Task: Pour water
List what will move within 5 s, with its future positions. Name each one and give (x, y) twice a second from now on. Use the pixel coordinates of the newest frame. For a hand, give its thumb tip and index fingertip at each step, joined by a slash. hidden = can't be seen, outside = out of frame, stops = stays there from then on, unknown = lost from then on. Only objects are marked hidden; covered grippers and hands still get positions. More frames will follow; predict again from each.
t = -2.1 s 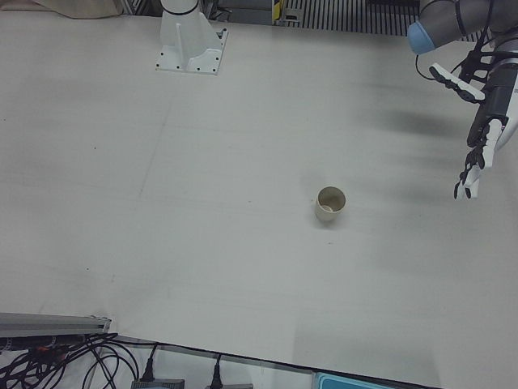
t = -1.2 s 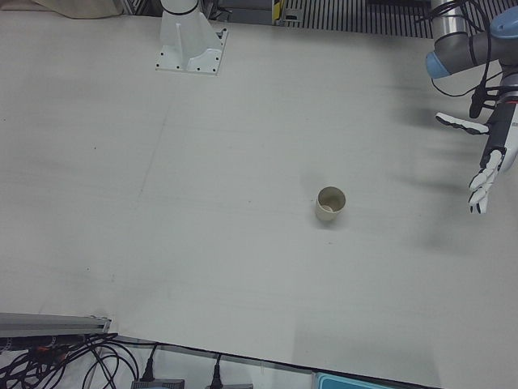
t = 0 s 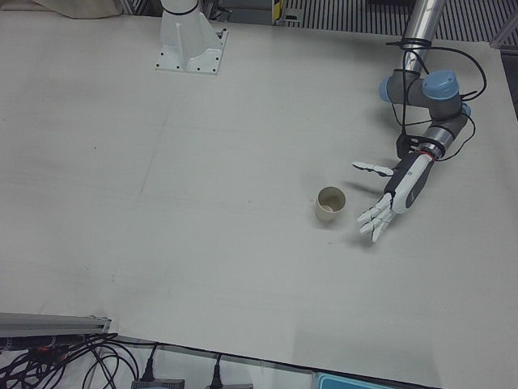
beige cup: (330, 203) (330, 203) (330, 203) (328, 200) (326, 198) (322, 195) (318, 191) (302, 182) (287, 173) (276, 167) (283, 170)
five-fingered robot hand: (353, 164)/(358, 220) (336, 169)/(339, 225) (321, 175)/(321, 228) (316, 178)/(317, 219) (311, 181)/(314, 210) (306, 185)/(309, 205) (300, 189)/(303, 202) (284, 181)/(286, 194) (267, 173)/(270, 185) (255, 167)/(258, 179) (263, 170)/(266, 182)

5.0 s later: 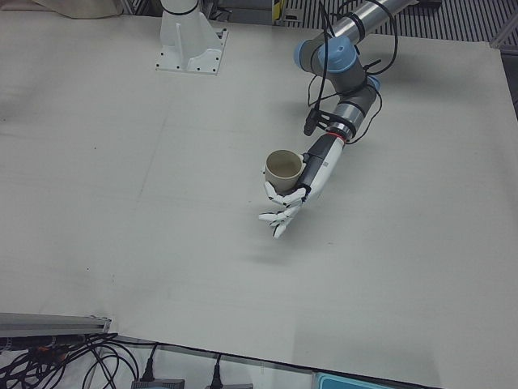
beige cup: (283, 170) (303, 169) (304, 168) (305, 167) (307, 166) (312, 164) (317, 161) (268, 157) (206, 152) (135, 142) (99, 137)
five-fingered robot hand: (263, 170)/(266, 182) (282, 169)/(287, 180) (283, 168)/(288, 179) (284, 167)/(289, 178) (284, 167)/(290, 178) (288, 164)/(295, 175) (293, 162)/(301, 172) (248, 157)/(252, 168) (192, 152)/(190, 163) (122, 143)/(119, 154) (87, 139)/(83, 149)

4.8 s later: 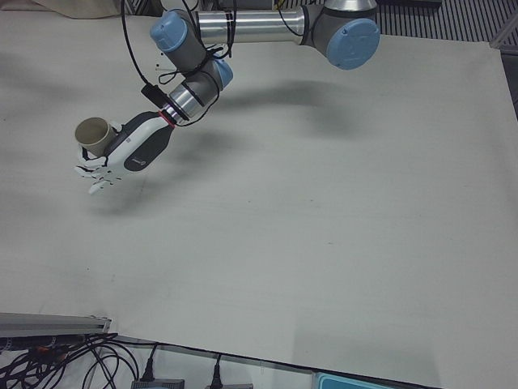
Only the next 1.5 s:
beige cup: (96, 136) (103, 138) (111, 140) (118, 142)
five-fingered robot hand: (84, 138)/(80, 148) (90, 140)/(86, 150) (95, 141)/(92, 152) (101, 143)/(97, 155)

